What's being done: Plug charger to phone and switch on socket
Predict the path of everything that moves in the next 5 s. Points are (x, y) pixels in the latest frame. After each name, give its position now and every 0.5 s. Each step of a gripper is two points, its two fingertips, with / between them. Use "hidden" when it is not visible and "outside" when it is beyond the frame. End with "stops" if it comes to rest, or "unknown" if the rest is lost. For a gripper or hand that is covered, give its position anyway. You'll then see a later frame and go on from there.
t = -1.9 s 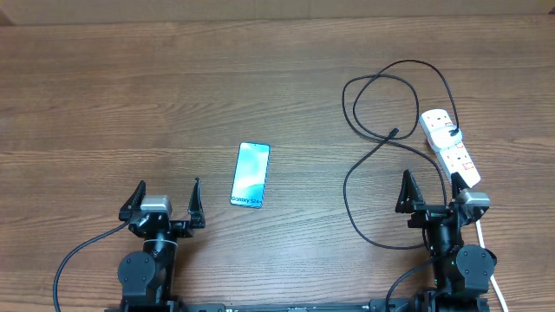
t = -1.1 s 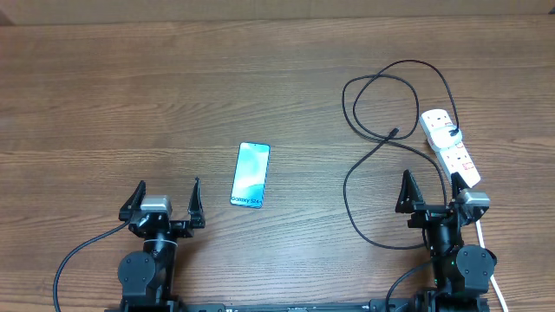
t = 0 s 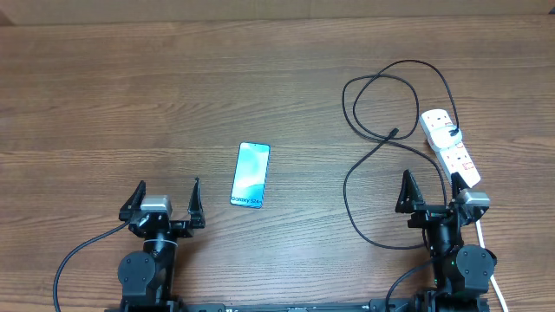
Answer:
robot's left gripper: (146, 182)/(193, 183) (146, 182)/(193, 183) (130, 185)/(179, 180) (124, 179)/(168, 169) (103, 163)/(151, 159) (120, 67)/(167, 59) (216, 66)/(244, 64) (236, 134)/(267, 122) (226, 157)/(268, 153) (222, 164)/(262, 167) (234, 174)/(271, 181)

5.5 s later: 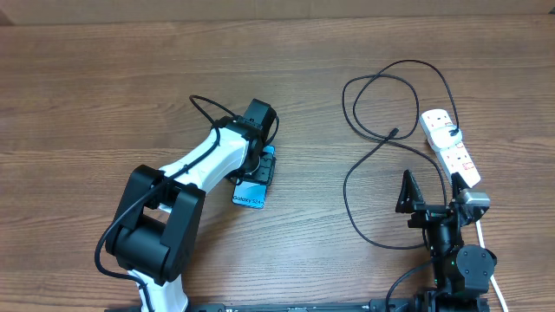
Galaxy smartphone with blue screen: (254, 177) (260, 176) (269, 173) (281, 160) (284, 140) (291, 120) (295, 108) (295, 105) stops
robot's left gripper: (240, 174)/(264, 179) (242, 175)/(266, 179) (257, 173)/(281, 175) (271, 160)/(293, 158) (277, 145)/(291, 135) (289, 124)/(296, 110) (292, 115)/(298, 95) stops
robot's right gripper: (408, 172)/(453, 173) (408, 172)/(453, 173) (408, 172)/(453, 173) (408, 172)/(453, 173) (408, 172)/(453, 173) (408, 172)/(453, 173) (408, 172)/(453, 173) (408, 172)/(453, 173) (410, 170)/(455, 171) (395, 174)/(440, 165) (387, 180)/(430, 168)

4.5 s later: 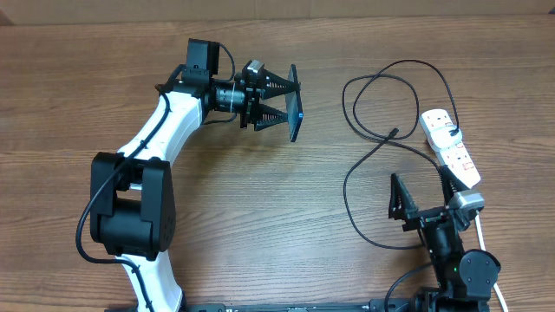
robot's right gripper: (395, 174)/(440, 165) (387, 180)/(430, 168) (393, 152)/(436, 147) (378, 129)/(413, 127) (363, 145)/(390, 139) (356, 161)/(392, 151) (287, 161)/(330, 142) (278, 131)/(323, 121) (285, 120)/(318, 115) (282, 121)/(307, 116) (286, 114)/(307, 110)

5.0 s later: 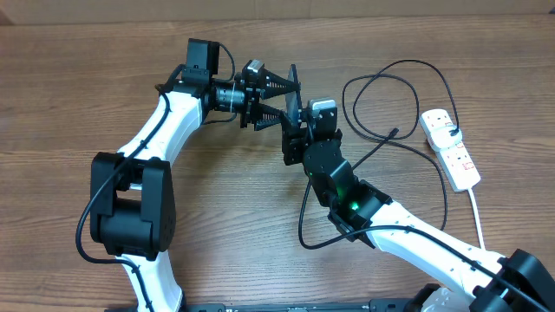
Galaxy smartphone with blue screen: (295, 103) (294, 102) (292, 98) (292, 95) (294, 87) (308, 84) (335, 91) (351, 98) (328, 90) (304, 90) (287, 92)
robot's left gripper: (290, 113)/(295, 92) (290, 113)/(295, 91) (287, 111)/(292, 89) (286, 111)/(292, 87) (289, 99)/(296, 69) (290, 80)/(295, 54) (262, 64)/(266, 41) (209, 80)/(221, 50) (218, 98)/(236, 72) (270, 101)/(283, 76) (273, 97)/(276, 77)
robot's right gripper: (286, 114)/(307, 110) (283, 116)/(297, 113) (291, 112)/(295, 111) (294, 110)/(296, 110) (294, 107)/(295, 106) (306, 99)/(306, 99) (344, 109)/(344, 109) (363, 109)/(363, 109) (335, 96)/(335, 96) (312, 94)/(312, 94) (294, 103)/(294, 103)

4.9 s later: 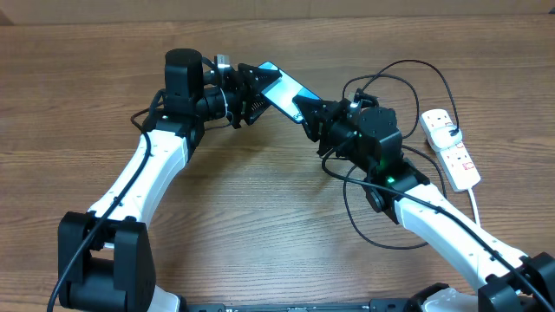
Galaxy smartphone with blue screen: (287, 92) (285, 92) (282, 93) (275, 98) (264, 108) (254, 118) (255, 120) (259, 122) stops
robot's left gripper: (273, 97)/(277, 77) (274, 95)/(276, 80) (279, 91)/(280, 83) (280, 89)/(280, 88) (263, 85)/(263, 85) (246, 112)/(246, 112) (252, 114)/(252, 114) (256, 115)/(256, 115) stops
robot's right gripper: (296, 102)/(296, 102) (296, 103)/(296, 103) (290, 105)/(290, 105) (291, 101)/(291, 105) (286, 101)/(302, 125) (341, 121)/(378, 136) (384, 112)/(410, 134) (375, 133)/(393, 152) (375, 138)/(389, 153) (377, 142)/(385, 149) (377, 153)/(377, 153)

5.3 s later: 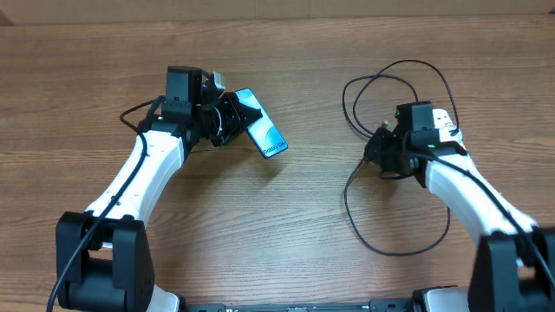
Galaxy smartphone with blue screen: (260, 123) (260, 121) (260, 121) (251, 108) (242, 95) (232, 82) (250, 82) (255, 93) (257, 98) stops
black charger cable: (395, 148) (390, 153) (390, 153) (388, 154) (387, 155) (385, 156) (374, 156) stops
robot's left gripper: (257, 116)/(257, 116) (257, 114)/(257, 114) (257, 114)/(257, 114) (257, 114)/(257, 114) (260, 112)/(260, 112) (235, 74)/(235, 74) (255, 74)/(255, 74) (262, 87)/(262, 87) stops
robot's right gripper: (369, 148)/(371, 149) (343, 155)/(366, 161) (338, 154)/(358, 160) (339, 158)/(348, 160) (340, 166)/(340, 166) (318, 172)/(318, 172) (282, 175)/(282, 175) (282, 169)/(282, 169) (279, 169)/(279, 169) (277, 167)/(277, 167) (274, 165)/(274, 165)

